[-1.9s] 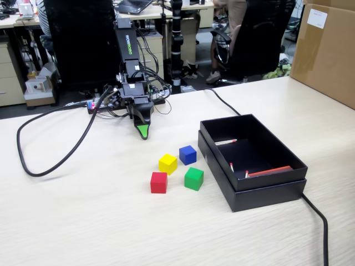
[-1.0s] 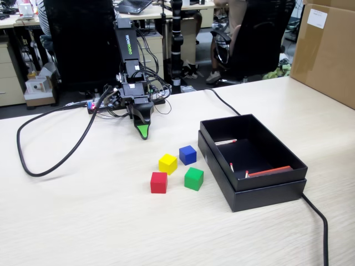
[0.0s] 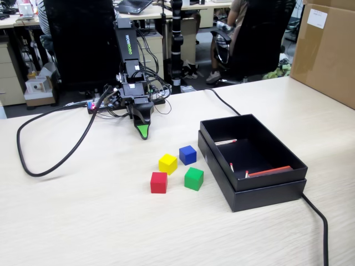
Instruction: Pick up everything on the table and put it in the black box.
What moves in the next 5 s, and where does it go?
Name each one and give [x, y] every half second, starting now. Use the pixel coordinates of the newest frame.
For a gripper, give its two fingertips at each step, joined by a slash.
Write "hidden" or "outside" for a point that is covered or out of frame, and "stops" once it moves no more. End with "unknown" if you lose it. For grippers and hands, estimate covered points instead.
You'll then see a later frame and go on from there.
yellow cube: [168, 164] [168, 164] [168, 164] [168, 164] [168, 164] [168, 159] [234, 130] [242, 148] stops
gripper: [145, 139]/[144, 136] [145, 139]/[144, 136] [145, 134]/[150, 131] [158, 143]/[172, 149] [162, 159]/[177, 171] [164, 159]/[171, 169] [229, 131]/[240, 136] [230, 137]/[255, 141] [150, 141]/[159, 149] [154, 174]/[158, 190] [157, 182]/[159, 193]

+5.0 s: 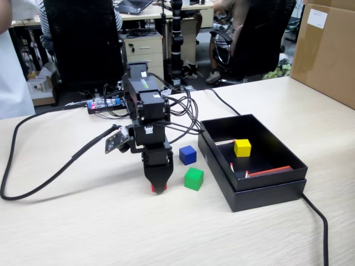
red cube: [159, 182] [187, 170] [216, 158] [225, 155] stops
green cube: [194, 179] [194, 179] [194, 179] [194, 179] [194, 179] [191, 178] [189, 164] [219, 129] [232, 136] [228, 144] [228, 144]
gripper: [157, 182]/[159, 193] [185, 166]/[193, 176] [213, 150]/[227, 158] [210, 128]/[228, 130] [189, 141]/[209, 146] [182, 165]/[200, 175] [186, 164]/[199, 173] [215, 129]/[230, 136] [232, 125]/[255, 128] [205, 114]/[229, 115] [178, 131]/[198, 145]

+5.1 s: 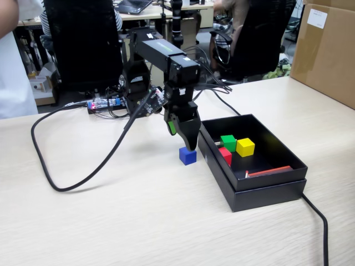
blue cube: [187, 155] [187, 155] [185, 152] [214, 141] [236, 147] [239, 154] stops
gripper: [173, 135]/[191, 151] [180, 150]/[195, 167] [181, 151]/[189, 162] [209, 140]/[219, 149] [226, 138]/[245, 146] [204, 109]/[226, 104] [153, 106]/[157, 100] [145, 133]/[145, 130] [148, 136]/[147, 134] stops

